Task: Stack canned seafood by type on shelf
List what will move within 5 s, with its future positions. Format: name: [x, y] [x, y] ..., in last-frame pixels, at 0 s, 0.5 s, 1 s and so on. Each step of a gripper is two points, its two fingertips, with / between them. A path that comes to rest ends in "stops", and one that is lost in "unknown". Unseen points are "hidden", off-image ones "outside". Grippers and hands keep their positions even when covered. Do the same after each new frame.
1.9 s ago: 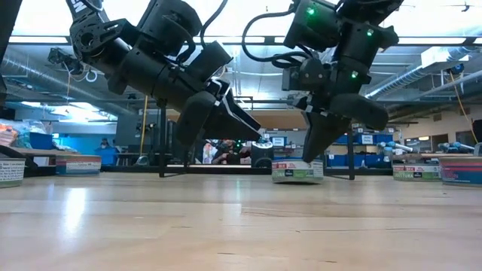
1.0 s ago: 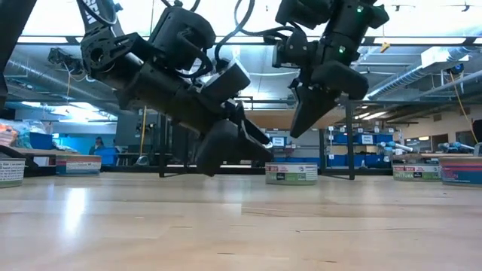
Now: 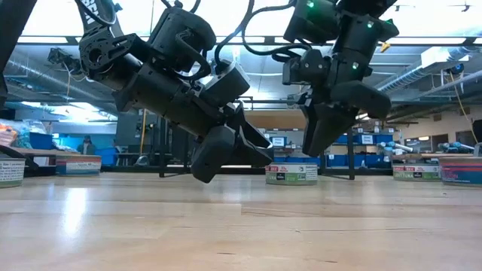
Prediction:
green tuna can: [291, 174] [291, 174] [291, 174] [292, 174] [292, 174] [292, 174] [289, 174] [287, 174] [285, 172] [283, 169] [285, 163]
robot's left gripper: [269, 146]/[271, 163] [270, 146]/[271, 163] [270, 146]/[271, 163] [270, 146]/[271, 163] [267, 144]/[269, 162] [262, 149]/[265, 159] [265, 172]/[265, 172] [257, 180]/[264, 172] [259, 173]/[270, 152] [268, 159]/[276, 135] [275, 144]/[281, 119]
robot's right gripper: [312, 156]/[306, 153] [311, 163]/[305, 159] [311, 166]/[305, 163] [305, 174]/[303, 173] [294, 152]/[294, 152] [318, 138]/[317, 138] [336, 167]/[336, 167] [322, 180]/[322, 180] [309, 174]/[309, 173] stops

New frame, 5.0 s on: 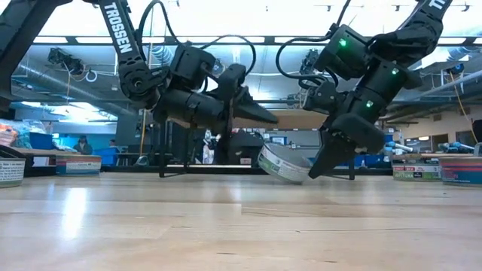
green tuna can: [285, 163] [285, 156] [312, 170] [330, 177] [326, 177] [308, 177] [306, 178] [308, 179] [309, 179] [307, 179] [301, 177]
robot's left gripper: [275, 144]/[281, 119] [283, 130]/[285, 103] [283, 133]/[286, 107] [277, 146]/[279, 121] [278, 164]/[288, 140] [288, 182]/[299, 153] [302, 162]/[308, 132] [297, 167]/[301, 141] [293, 170]/[297, 145] [292, 168]/[295, 141] [292, 167]/[294, 140]
robot's right gripper: [308, 173]/[308, 173] [297, 164]/[297, 164] [295, 162]/[295, 162] [333, 149]/[331, 150] [377, 175]/[375, 175] [341, 186]/[340, 186] [330, 182]/[330, 182] [351, 138]/[340, 140] [350, 144]/[339, 143] [354, 148]/[341, 146] [341, 166]/[331, 164]

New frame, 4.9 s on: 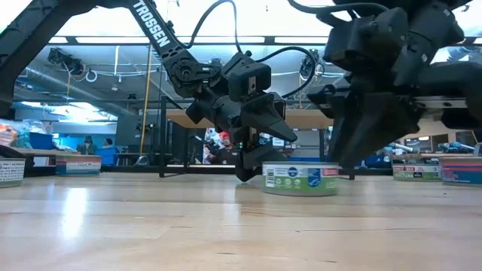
green tuna can: [300, 178] [304, 173] [308, 169] [308, 163] [303, 157] [303, 153] [307, 152] [308, 151] [305, 152] stops
robot's left gripper: [292, 167]/[294, 140] [294, 165]/[295, 137] [296, 162]/[298, 135] [299, 156]/[300, 129] [299, 158]/[300, 128] [300, 153]/[297, 126] [308, 142]/[306, 126] [322, 101]/[322, 101] [306, 51]/[306, 51] [253, 25]/[252, 24] [240, 4]/[239, 3]
robot's right gripper: [345, 167]/[332, 164] [335, 173]/[334, 173] [336, 181]/[335, 180] [347, 188]/[346, 187] [354, 196]/[353, 196] [357, 196]/[351, 194] [358, 157]/[352, 155] [367, 141]/[367, 140] [363, 107]/[353, 108] [353, 75]/[321, 78] [366, 98]/[295, 88]

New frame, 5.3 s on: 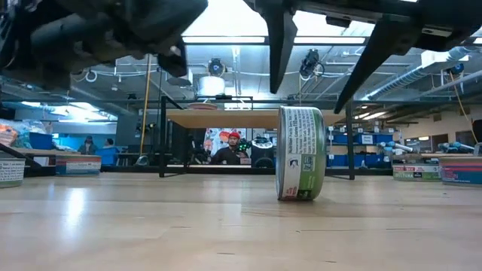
green tuna can: [301, 154] [302, 154] [299, 150] [291, 104] [285, 50] [294, 96] [299, 105] [299, 106] [301, 108] stops
robot's left gripper: [206, 1]/outside [200, 8]/[199, 7] [200, 9]/[200, 9] [208, 17]/[207, 16] [220, 26]/[220, 26] [224, 42]/[224, 42] [224, 41]/[224, 41] [224, 40]/[224, 39] [224, 39]/[224, 39] [224, 41]/[224, 40] [223, 50]/[223, 50]
robot's right gripper: [340, 111]/[278, 92] [331, 132]/[276, 118] [317, 135]/[285, 127] [280, 74]/[264, 64] [283, 48]/[284, 40] [296, 99]/[297, 92] [298, 112]/[299, 103] [296, 113]/[297, 103] [300, 114]/[297, 101] [293, 101]/[290, 87] [286, 86]/[287, 86]

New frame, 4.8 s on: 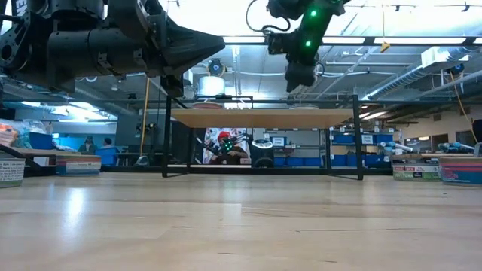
green tuna can: [304, 111] [304, 111] [305, 111] [309, 111] [313, 111] stops
robot's left gripper: [224, 43]/[224, 42] [221, 68]/[221, 68] [223, 78]/[223, 77] [223, 79]/[223, 78] [223, 80]/[223, 79] [223, 80]/[223, 79] [206, 81]/[206, 81] [217, 71]/[217, 71] [232, 72]/[232, 72] [197, 69]/[197, 69] [167, 93]/[167, 93]
robot's right gripper: [289, 90]/[290, 86] [278, 95]/[278, 95] [284, 112]/[284, 112] [289, 106]/[289, 106] [295, 110]/[295, 110] [299, 111]/[299, 111] [287, 93]/[287, 93] [287, 80]/[287, 80] [289, 75]/[289, 75] [278, 36]/[278, 36] [276, 31]/[276, 31]

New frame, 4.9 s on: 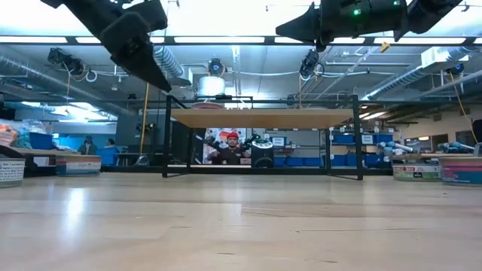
robot's left gripper: [170, 91]/[170, 91] [157, 88]/[158, 88] [143, 75]/[143, 75] [136, 91]/[137, 91] [132, 100]/[132, 100] [114, 121]/[117, 120] [104, 136]/[112, 139] [108, 130]/[116, 132] [97, 122]/[101, 124] [75, 146]/[78, 148] [81, 148]/[86, 151]
robot's right gripper: [276, 31]/[276, 32] [275, 19]/[275, 19] [266, 16]/[266, 16] [266, 17]/[266, 17] [266, 17]/[266, 17] [266, 17]/[266, 18] [266, 19]/[266, 19] stops

